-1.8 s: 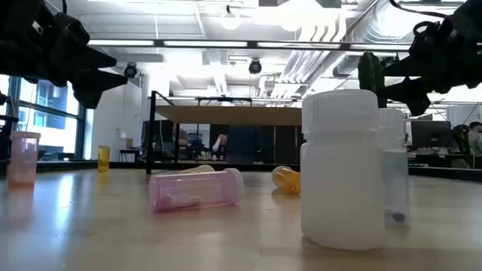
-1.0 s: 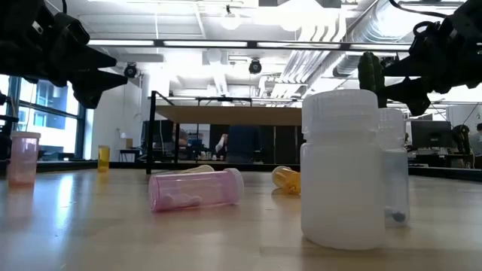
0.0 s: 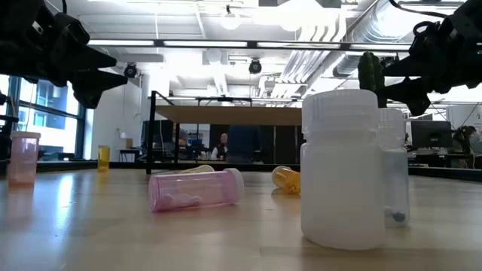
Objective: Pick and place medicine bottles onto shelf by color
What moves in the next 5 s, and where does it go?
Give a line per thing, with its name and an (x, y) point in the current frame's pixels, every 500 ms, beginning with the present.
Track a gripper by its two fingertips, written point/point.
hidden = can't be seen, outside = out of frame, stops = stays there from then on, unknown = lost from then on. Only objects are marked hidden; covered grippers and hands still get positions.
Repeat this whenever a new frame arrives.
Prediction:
robot's left gripper: (131, 83)/(122, 69) (131, 83)/(122, 69) (131, 85)/(123, 66) (130, 86)/(125, 64) (126, 50)/(114, 26) (117, 22)/outside (99, 46)/(83, 21) (70, 96)/(52, 81) (51, 124)/(28, 114) (49, 142)/(25, 138) (61, 144)/(42, 141)

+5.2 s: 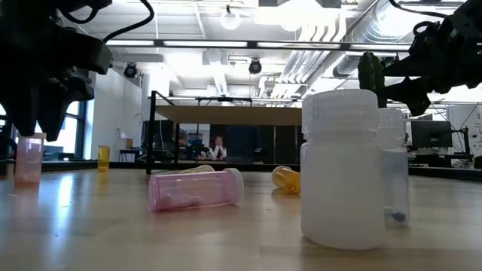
light pink pill bottle: (29, 159) (31, 158) (35, 148) (40, 137) (132, 70) (185, 37) hidden hidden hidden hidden hidden
robot's left gripper: (61, 144)/(42, 141) (56, 144)/(42, 142) (53, 143)/(43, 141) (61, 126)/(52, 121) (152, 56)/(152, 47) (182, 24)/(186, 18) (187, 33)/(188, 31) (181, 52)/(184, 52) (182, 74)/(188, 74) (184, 90)/(191, 89) (185, 100)/(193, 99)

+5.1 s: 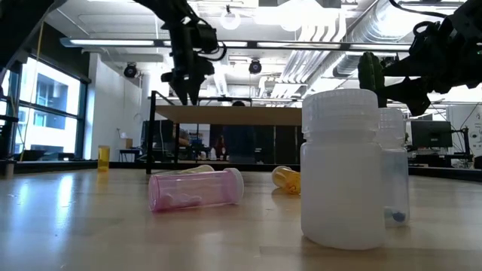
light pink pill bottle: hidden hidden hidden hidden (202, 90) (219, 63) (225, 26) (218, 0) hidden hidden hidden
robot's left gripper: (185, 102)/(193, 102) (182, 107)/(190, 107) (183, 113)/(188, 113) (189, 107)/(192, 107) (205, 92)/(207, 91) (229, 67)/(230, 65) (242, 30)/(240, 25) outside outside outside outside
robot's right gripper: (380, 76)/(373, 95) (380, 76)/(373, 95) (380, 76)/(373, 95) (380, 76)/(373, 95) (380, 76)/(373, 95) (380, 76)/(373, 95) (380, 76)/(373, 95) (379, 75)/(374, 96) (375, 42)/(371, 70) outside/(373, 16) outside

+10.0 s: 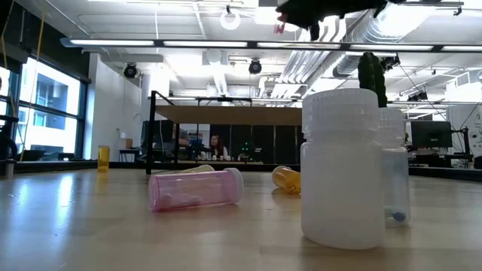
light pink pill bottle: (281, 21) (276, 56) (277, 75) (277, 85) (278, 93) (278, 100) stops
robot's left gripper: outside (224, 34)/(231, 32) (221, 40)/(226, 35) (217, 21)/(220, 15) (220, 13)/(222, 7) (220, 14)/(222, 8) (220, 14)/(221, 9) (219, 14)/(221, 10) (206, 37)/(211, 32) (182, 50)/(185, 43) (142, 59)/(137, 47)
robot's right gripper: (274, 15)/(275, 21) (268, 54)/(271, 57) (270, 69)/(273, 72) (267, 91)/(271, 93) (268, 99)/(272, 101) (270, 102)/(273, 103) (271, 104)/(275, 106) (269, 102)/(275, 106) (265, 89)/(272, 94) (262, 61)/(269, 67) (262, 45)/(269, 51)

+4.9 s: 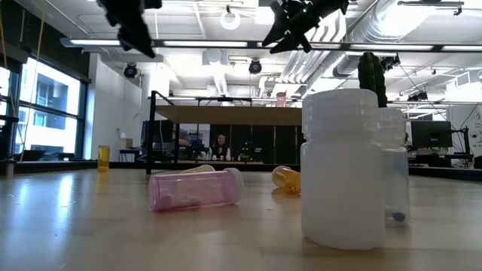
pale yellow pill bottle: hidden hidden hidden hidden hidden hidden hidden hidden (64, 35) (184, 17) hidden
robot's left gripper: (154, 57)/(151, 46) (92, 57)/(80, 37) outside outside outside outside outside outside (92, 29)/(84, 19) (195, 4)/outside outside
robot's right gripper: (262, 45)/(269, 52) (265, 51)/(272, 58) (260, 47)/(267, 55) (258, 45)/(264, 53) (258, 45)/(264, 53) (258, 45)/(264, 53) (258, 45)/(264, 53) (257, 44)/(263, 52) (254, 15)/(255, 31) outside/(253, 9) outside

